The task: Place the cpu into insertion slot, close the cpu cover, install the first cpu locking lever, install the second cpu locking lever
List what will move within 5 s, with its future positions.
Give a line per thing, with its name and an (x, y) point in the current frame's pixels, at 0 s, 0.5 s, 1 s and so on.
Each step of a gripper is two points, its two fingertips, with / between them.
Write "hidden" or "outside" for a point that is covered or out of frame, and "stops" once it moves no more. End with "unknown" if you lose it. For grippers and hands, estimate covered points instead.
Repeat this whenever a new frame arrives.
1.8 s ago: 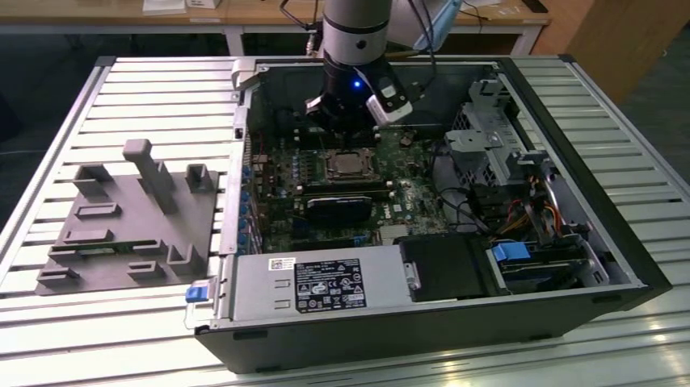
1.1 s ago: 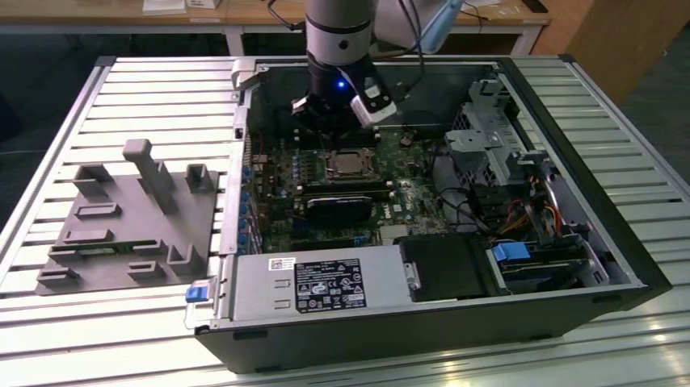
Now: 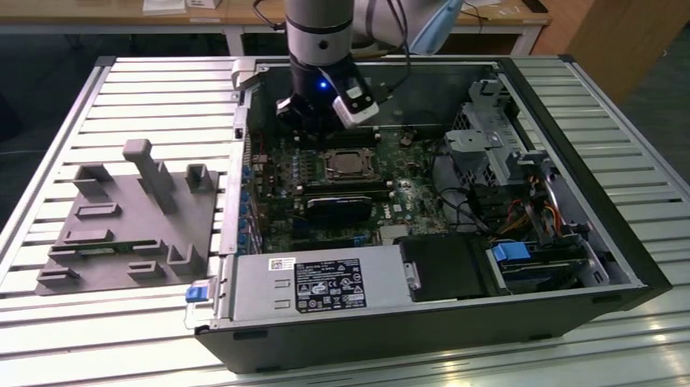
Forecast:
first metal CPU locking lever: (321, 138) (321, 138) (321, 138) (321, 138) (321, 138) (321, 138) (321, 138) (327, 138) (333, 138) (340, 139) (340, 139)
gripper: (322, 153)/(322, 153) (318, 152)/(318, 152) (315, 148)/(315, 148) (313, 142)/(312, 142) (312, 139)/(312, 139) (312, 138)/(312, 138) (312, 136)/(312, 136) (319, 136)/(319, 136) (329, 136)/(329, 136) (338, 136)/(338, 136) (339, 136)/(338, 136)

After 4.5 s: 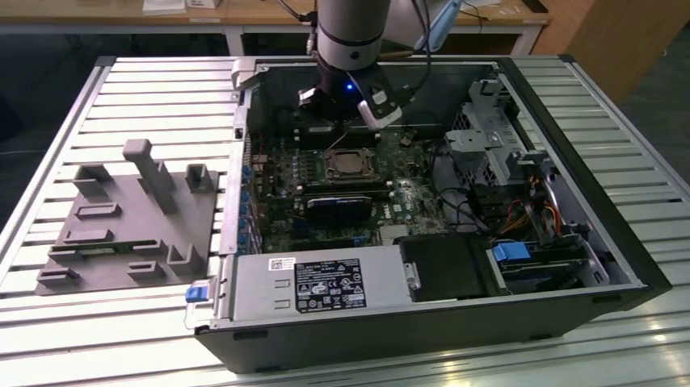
gripper: (338, 136)/(338, 136) (339, 136)/(338, 136) (341, 136)/(341, 136) (348, 135)/(348, 135) stops

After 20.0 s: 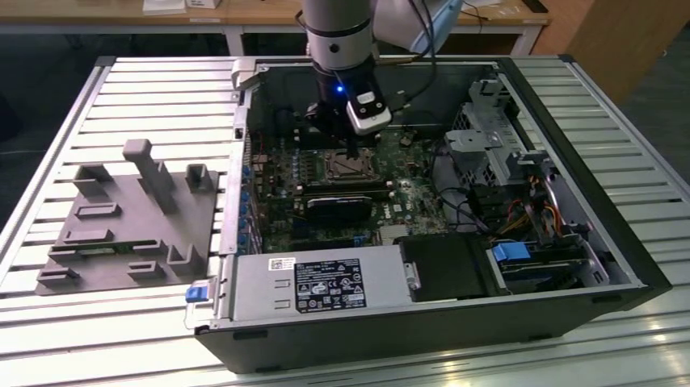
gripper: (354, 159)/(354, 159) (355, 165)/(355, 165) (356, 170)/(356, 170) (356, 175)/(356, 175) (355, 175)/(355, 175) (353, 176)/(353, 176) (352, 176)/(352, 176) (351, 174)/(351, 174) (349, 173)/(349, 173) stops

